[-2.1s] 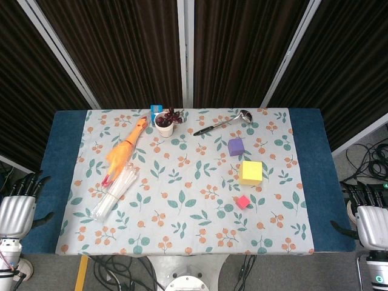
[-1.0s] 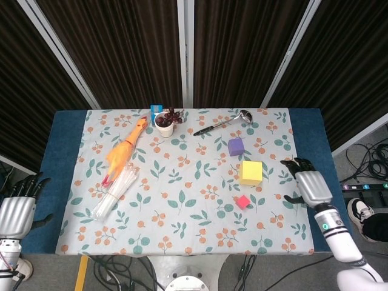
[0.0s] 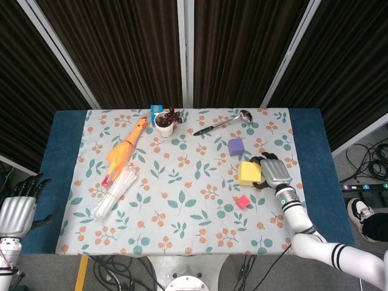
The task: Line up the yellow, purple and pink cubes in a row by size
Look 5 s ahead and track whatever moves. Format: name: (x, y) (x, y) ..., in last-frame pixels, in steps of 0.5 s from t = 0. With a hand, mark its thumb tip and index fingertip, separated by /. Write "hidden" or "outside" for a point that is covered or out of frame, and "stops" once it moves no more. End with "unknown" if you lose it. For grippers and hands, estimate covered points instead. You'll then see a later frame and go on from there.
yellow cube: (249, 173) (226, 173) (199, 173) stops
purple cube: (236, 147) (236, 147) (236, 147) (236, 147) (236, 147) (236, 147) (236, 147) (234, 153) (229, 167) (220, 173) (216, 172)
right robot hand: (253, 184)/(250, 161) (230, 184)/(226, 161) (204, 183)/(199, 161) (206, 183)/(198, 150) (241, 161)/(236, 133) (243, 157)/(238, 133) (238, 157)/(233, 136) (237, 161)/(233, 141) (233, 174)/(229, 156) (224, 180)/(220, 161) (220, 179)/(217, 161)

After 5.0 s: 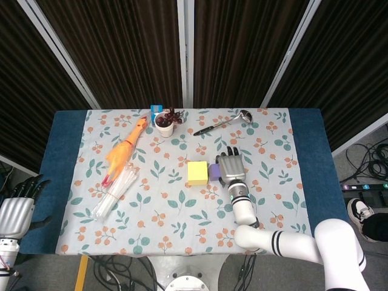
right robot hand: (220, 179)/(217, 161) (219, 181)/(216, 162) (218, 182)/(215, 160) (230, 177)/(227, 151) (234, 171)/(231, 145) (226, 172)/(222, 147) (221, 173)/(217, 149) (222, 173)/(218, 149) (239, 185)/(229, 161) (248, 203)/(234, 183) (249, 209)/(236, 193)

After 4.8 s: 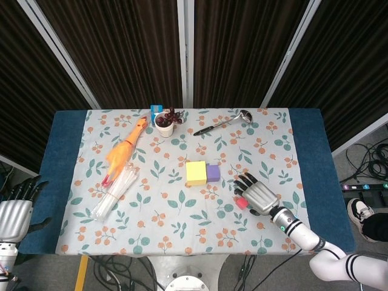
pink cube: (242, 202) (242, 201) (246, 181) (231, 172) (226, 171) (225, 172) (224, 173) (224, 173) (224, 173) (222, 173) (220, 173)
right robot hand: (250, 211)/(235, 193) (247, 206)/(238, 193) (249, 186)/(245, 173) (233, 178)/(231, 165) (228, 177)/(226, 163) (226, 178)/(225, 165) (227, 178)/(225, 164) (238, 178)/(236, 162) (239, 174)/(238, 155) (228, 173)/(224, 154) (231, 173)/(229, 154)

